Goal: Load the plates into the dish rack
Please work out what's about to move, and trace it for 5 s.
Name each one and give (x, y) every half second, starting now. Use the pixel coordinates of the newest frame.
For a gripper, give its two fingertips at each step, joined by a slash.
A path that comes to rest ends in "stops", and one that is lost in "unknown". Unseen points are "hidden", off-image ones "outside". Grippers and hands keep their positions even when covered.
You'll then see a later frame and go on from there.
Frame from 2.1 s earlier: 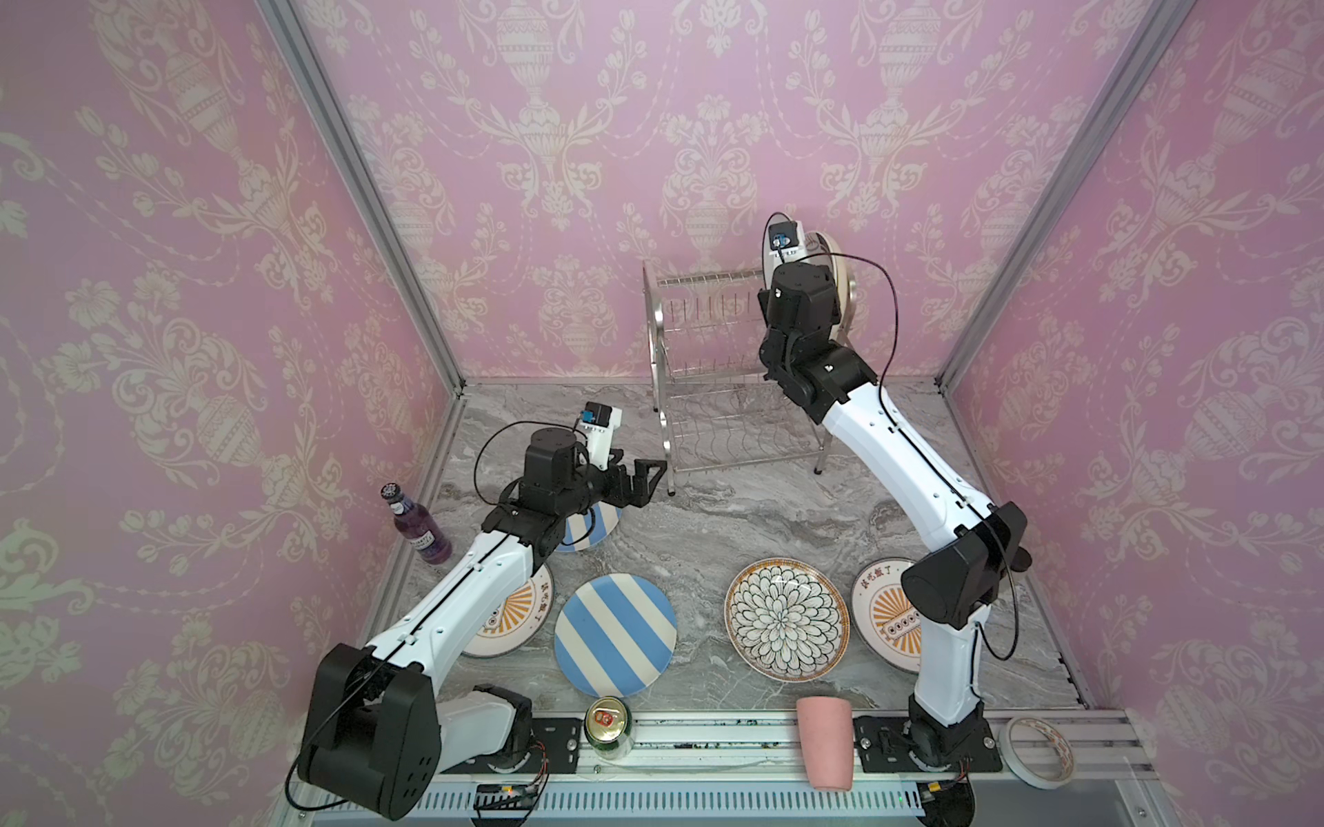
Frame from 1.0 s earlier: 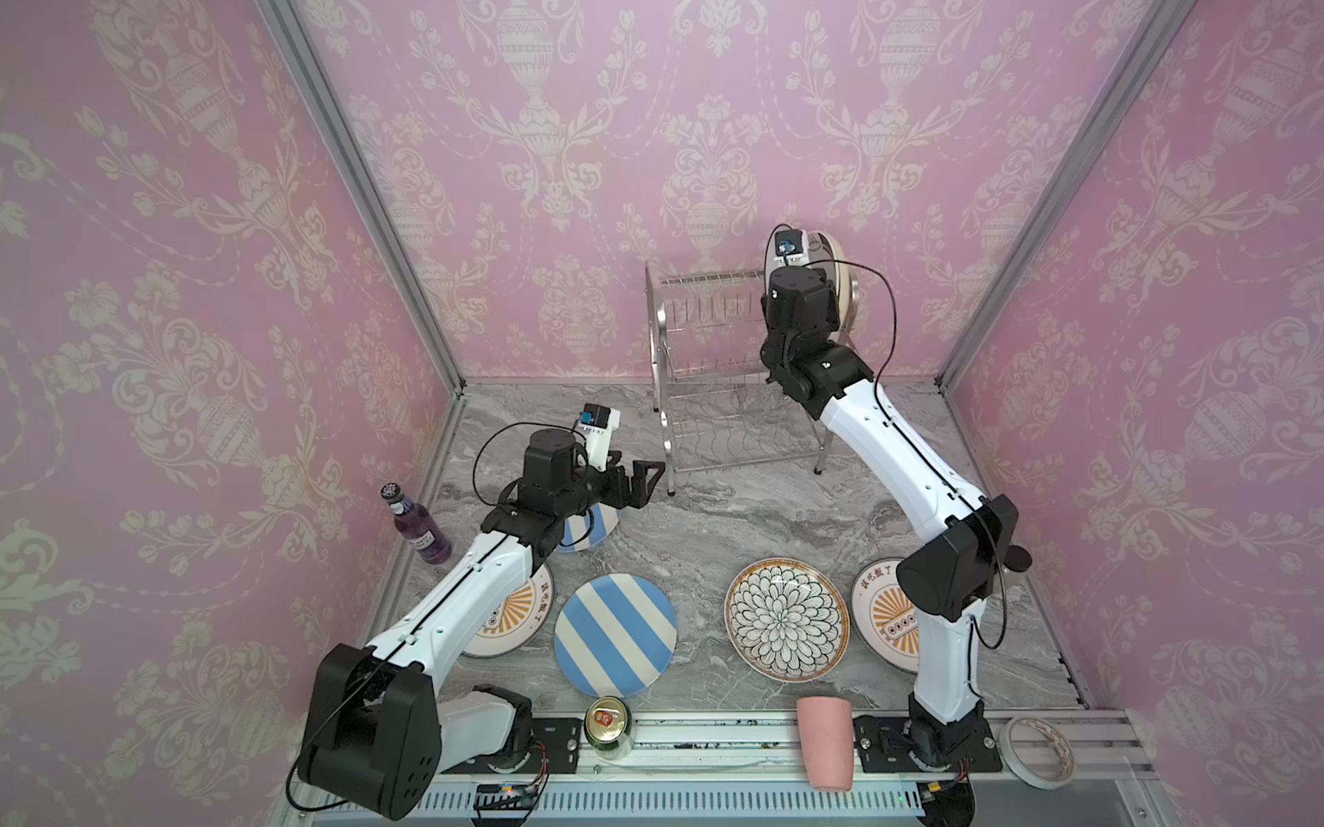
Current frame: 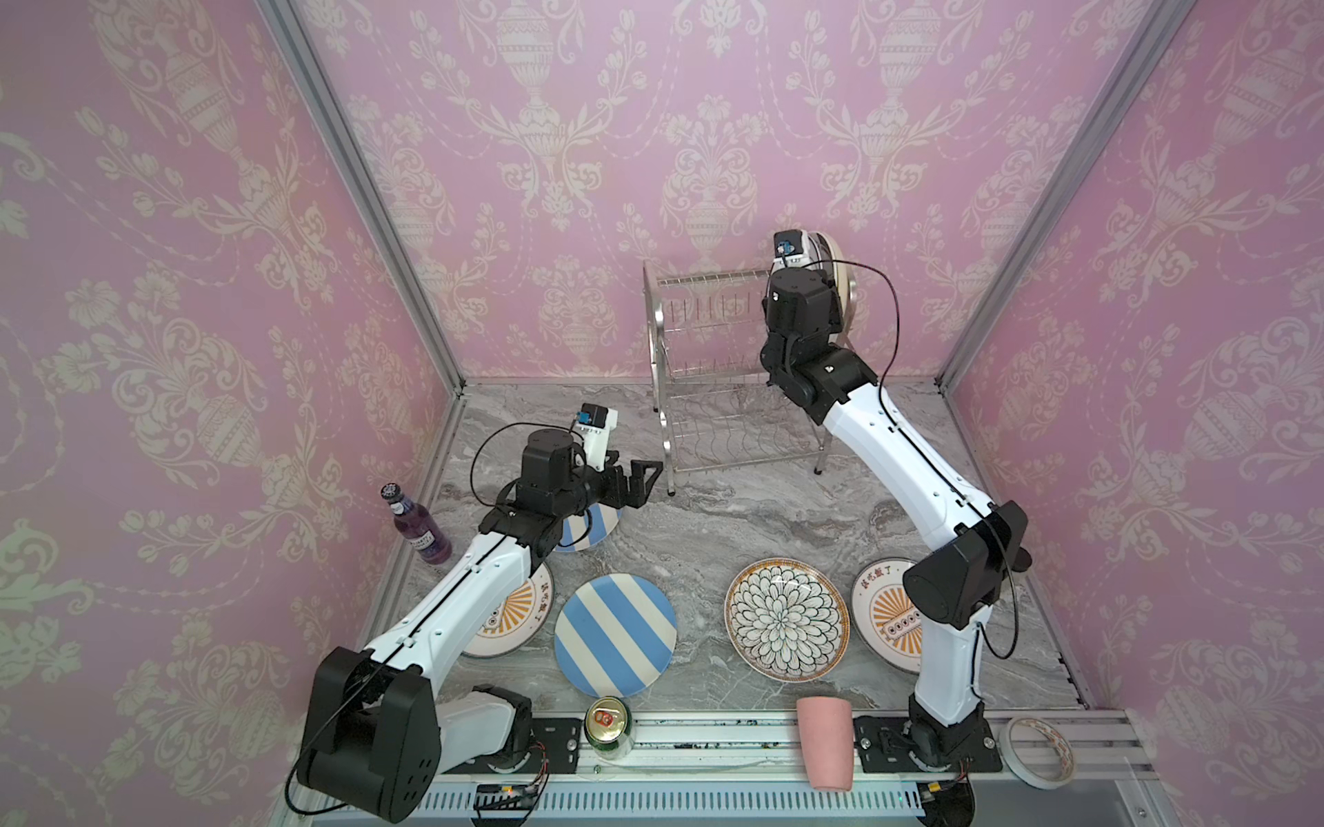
robot's left gripper: (618, 456)/(660, 466) (609, 460)/(654, 469) (604, 456)/(650, 464) (595, 462)/(643, 467) (566, 481)/(617, 478) (523, 493)/(572, 479) (521, 483)/(567, 470) stops
robot's right gripper: (805, 282)/(833, 278) (821, 285)/(861, 280) (840, 348)/(889, 343) (801, 472)/(840, 465) (750, 519)/(783, 514) (648, 533)/(676, 534) (608, 512)/(632, 521) (600, 513)/(627, 522) (596, 517)/(624, 526) (590, 511)/(616, 522) (589, 510)/(614, 521)

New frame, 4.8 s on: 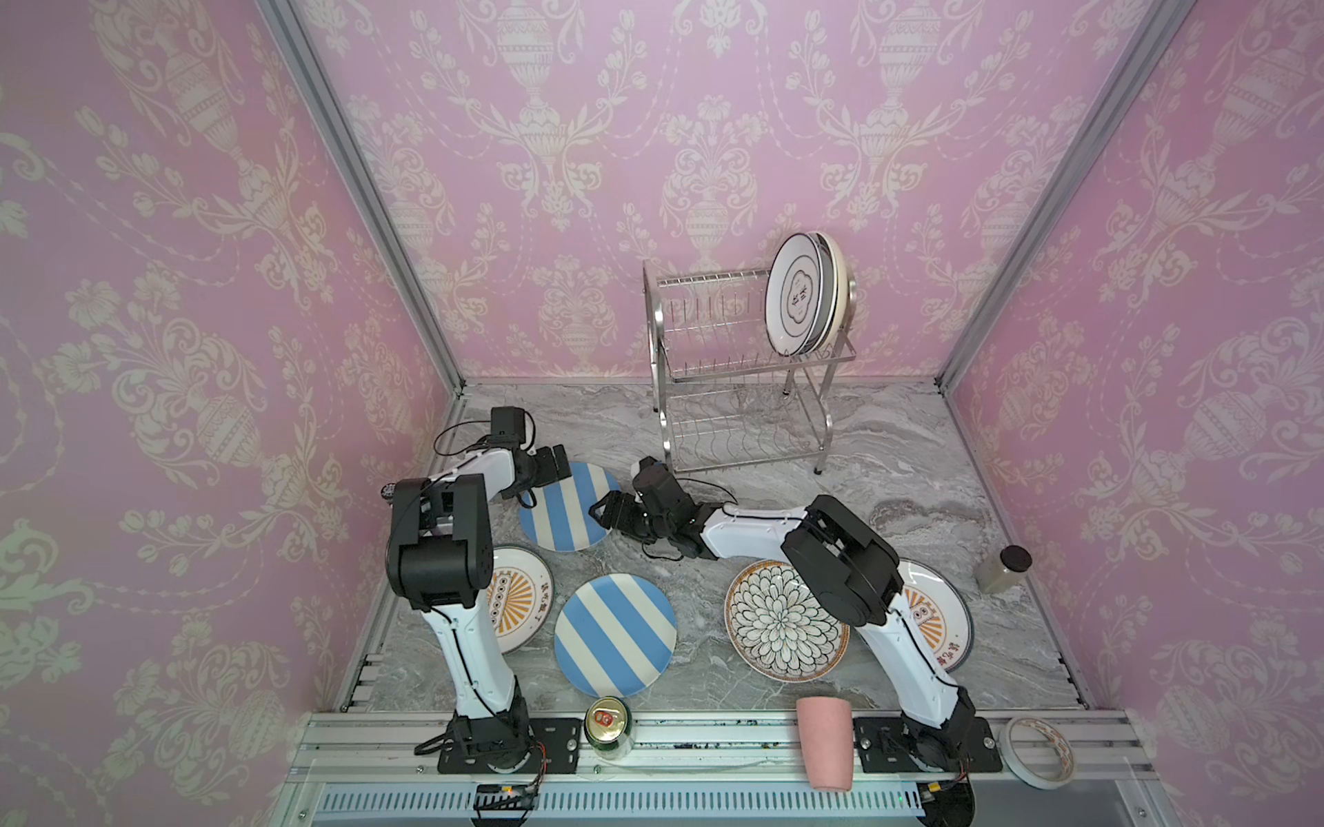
blue and white striped plate: (569, 507) (566, 507) (570, 504) (576, 502) (582, 499) (595, 488) (609, 474) (623, 461) (697, 442) (768, 359) (785, 293)
robot's left gripper: (523, 482)/(565, 467) (525, 481)/(567, 467) (530, 481)/(571, 465) (539, 481)/(578, 465) (545, 486)/(582, 469) (543, 474)/(580, 456) (526, 445)/(567, 430) (518, 440)/(562, 424) (531, 422)/(574, 409) (590, 423)/(632, 420) (602, 433)/(642, 432)
robot's right gripper: (590, 511)/(616, 522) (589, 510)/(612, 520) (592, 507)/(609, 515) (599, 504)/(612, 511) (607, 495)/(615, 498) (621, 492)/(622, 493) (623, 476)/(624, 476) (654, 451)/(656, 450) (729, 440)/(731, 439) (820, 364)/(823, 363) (820, 284)/(823, 283)

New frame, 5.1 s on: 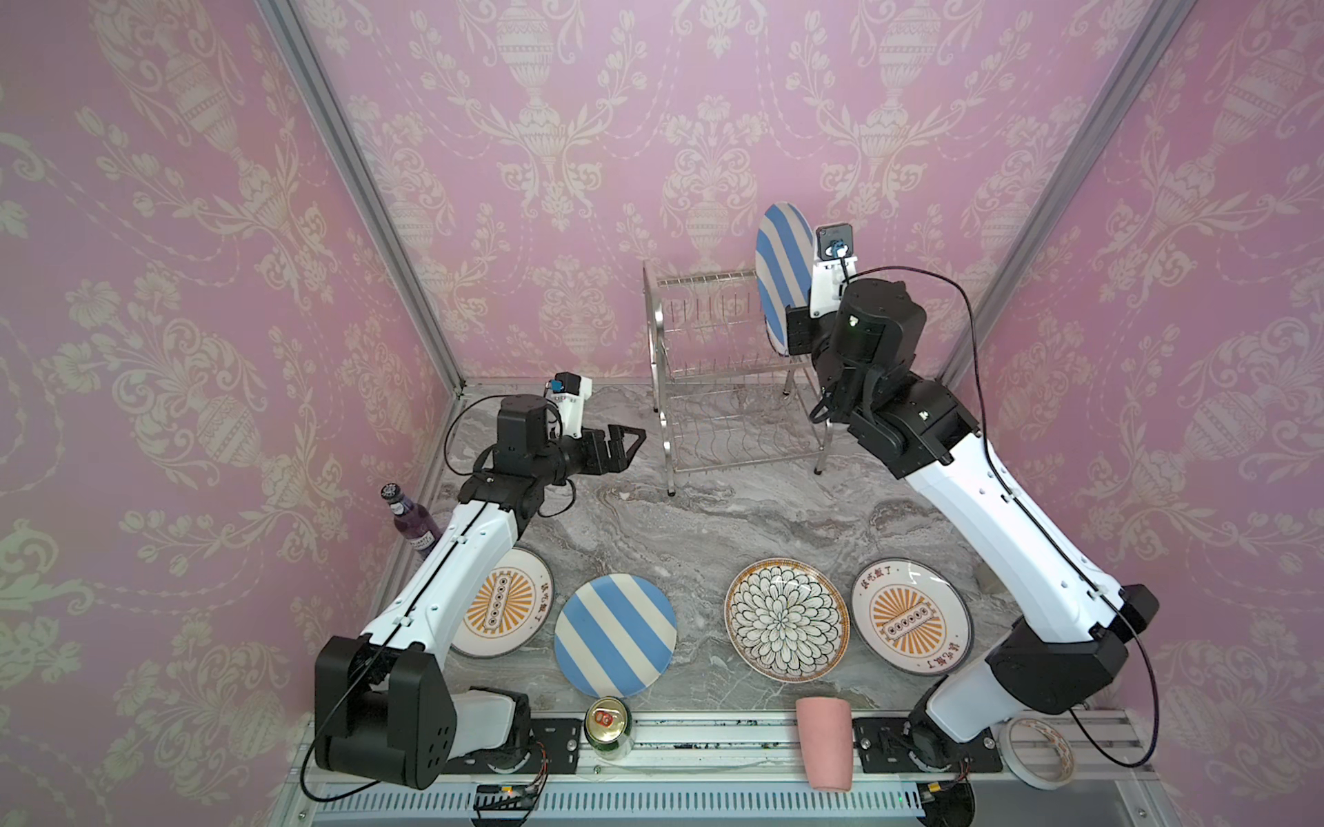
robot's left gripper: (603, 435)/(643, 434) (598, 441)/(640, 443) (597, 445)/(639, 448) (595, 445)/(638, 448) (594, 445)/(637, 448) (594, 446)/(637, 449) (594, 446)/(637, 449) (593, 447)/(637, 450) (588, 451)/(633, 453) (594, 449)/(638, 451) (660, 457)/(700, 470)
robot's right gripper: (820, 276)/(822, 276) (792, 270)/(794, 270) (799, 269)/(801, 268) (803, 275)/(805, 275) (800, 270)/(802, 270) (798, 273)/(800, 273) (794, 281)/(797, 281) (787, 284)/(806, 281) (793, 289)/(828, 283) (830, 337)/(876, 332) (885, 536)/(927, 549)

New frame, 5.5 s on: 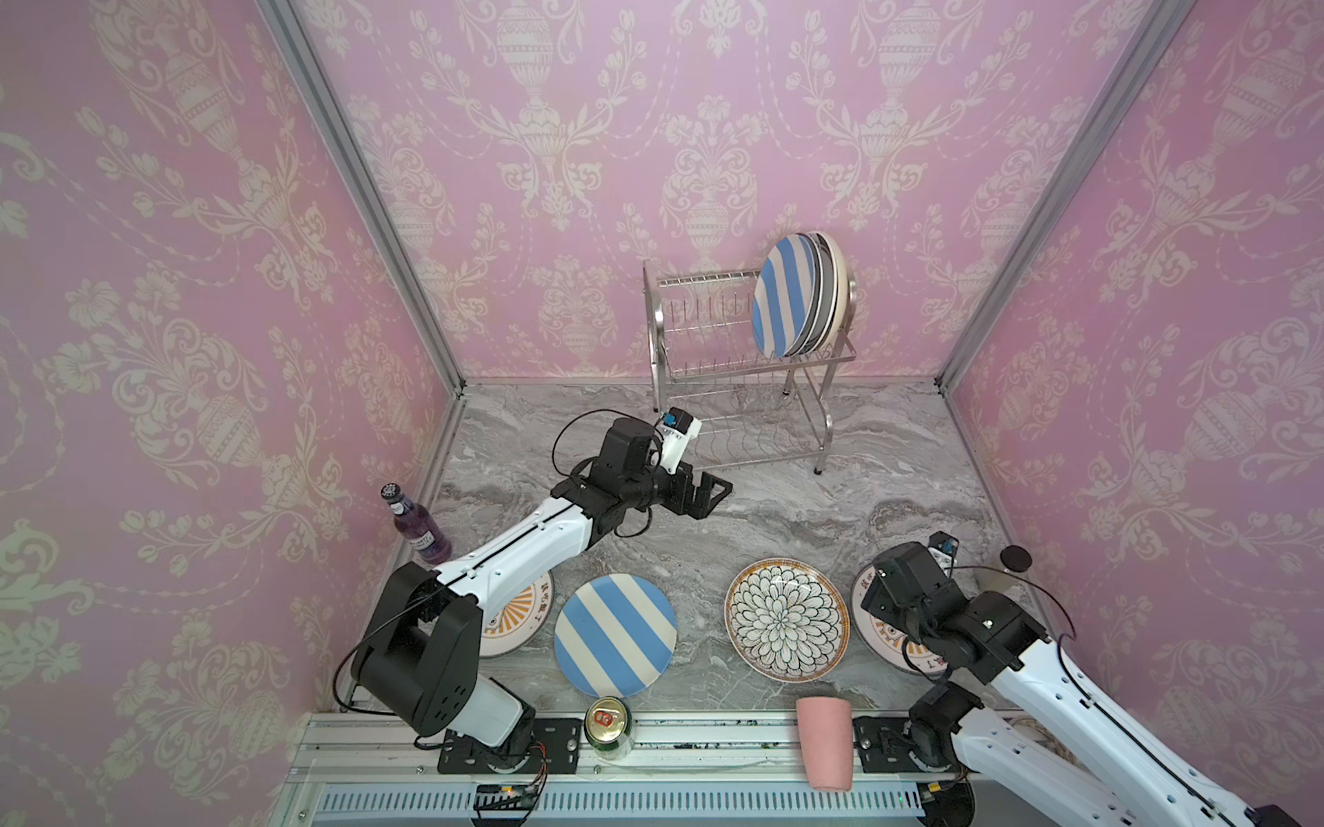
white plate with orange sunburst: (910, 614) (910, 614) (910, 614) (910, 614) (898, 604) (876, 574) (861, 550) stops
robot's left gripper: (691, 469)/(730, 488) (698, 475)/(735, 494) (716, 496)/(752, 516) (724, 499)/(758, 521) (728, 505)/(762, 527) (728, 506)/(762, 528) (720, 502)/(756, 523) (719, 499)/(753, 520) stops
robot's right gripper: (873, 586)/(914, 607) (858, 587)/(893, 614) (854, 578)/(884, 606) (845, 568)/(875, 595) (839, 549)/(868, 574) (823, 514)/(851, 536) (802, 480)/(831, 497) (888, 547)/(922, 568) (899, 582)/(924, 602) (900, 572)/(914, 589) (889, 573)/(900, 588)

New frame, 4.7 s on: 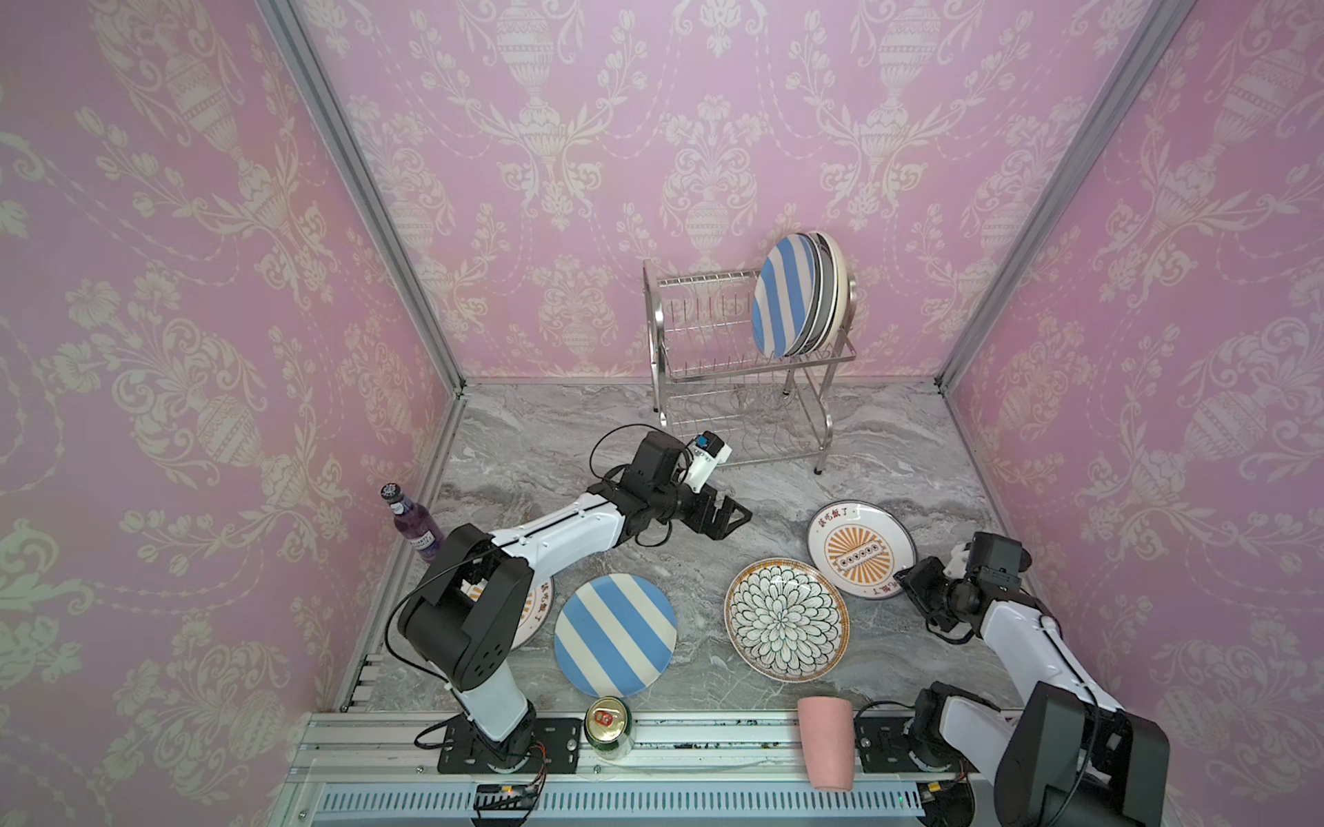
white plate with orange sunburst: (861, 550) (858, 547) (860, 542) (887, 532) (928, 516) (932, 467) (893, 363) (852, 279) (798, 279) (756, 286) (745, 294)
robot's left gripper: (715, 494)/(749, 516) (712, 492)/(746, 513) (708, 486)/(743, 506) (711, 477)/(746, 499) (705, 450)/(742, 474) (629, 421)/(676, 433) (595, 403)/(642, 411) (603, 397)/(649, 406) (613, 413)/(655, 419) stops
robot's right gripper: (896, 575)/(908, 592) (889, 569)/(897, 583) (890, 569)/(892, 572) (929, 562)/(931, 564) (975, 540)/(977, 542) (999, 495)/(1002, 497) (957, 377)/(960, 378) (904, 271)/(907, 271) (809, 276)/(812, 276) (791, 275)/(794, 275) (772, 287)/(775, 287)

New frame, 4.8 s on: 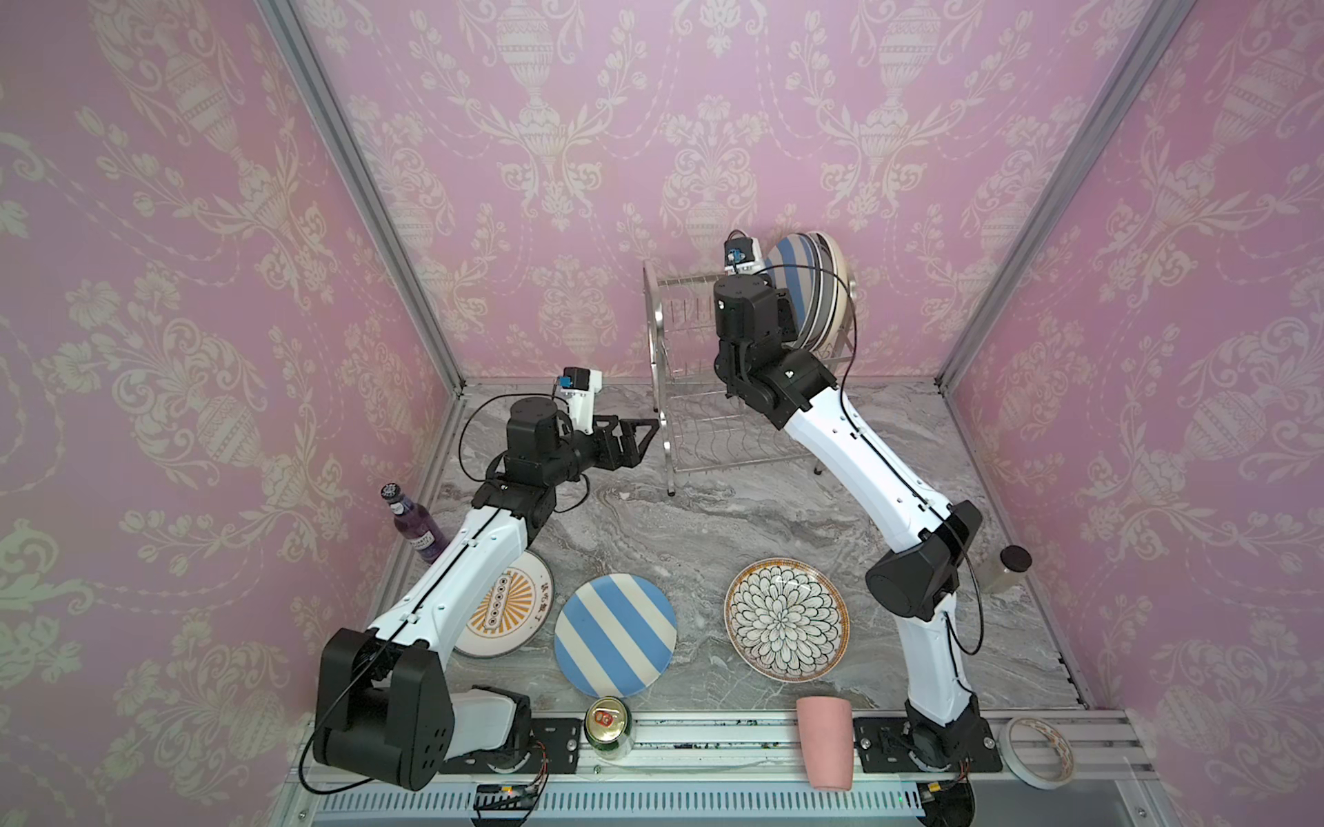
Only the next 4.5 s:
white plate with orange sunburst: (741, 296) (751, 292) (756, 294) (761, 296) stops
robot's left gripper: (617, 419)/(656, 424) (616, 419)/(656, 424) (616, 422)/(656, 426) (616, 424)/(656, 428) (616, 424)/(656, 429) (616, 425)/(656, 429) (613, 425)/(654, 430) (617, 442)/(660, 442) (636, 479)/(682, 481) (638, 517)/(684, 523)
robot's right gripper: (772, 288)/(775, 288) (782, 285)/(785, 284) (785, 290)/(788, 290) (781, 296)/(793, 296) (776, 297)/(803, 296) (771, 301)/(807, 298) (790, 298)/(839, 295) (834, 452)/(883, 450) (852, 574)/(889, 581) (833, 601)/(864, 609)

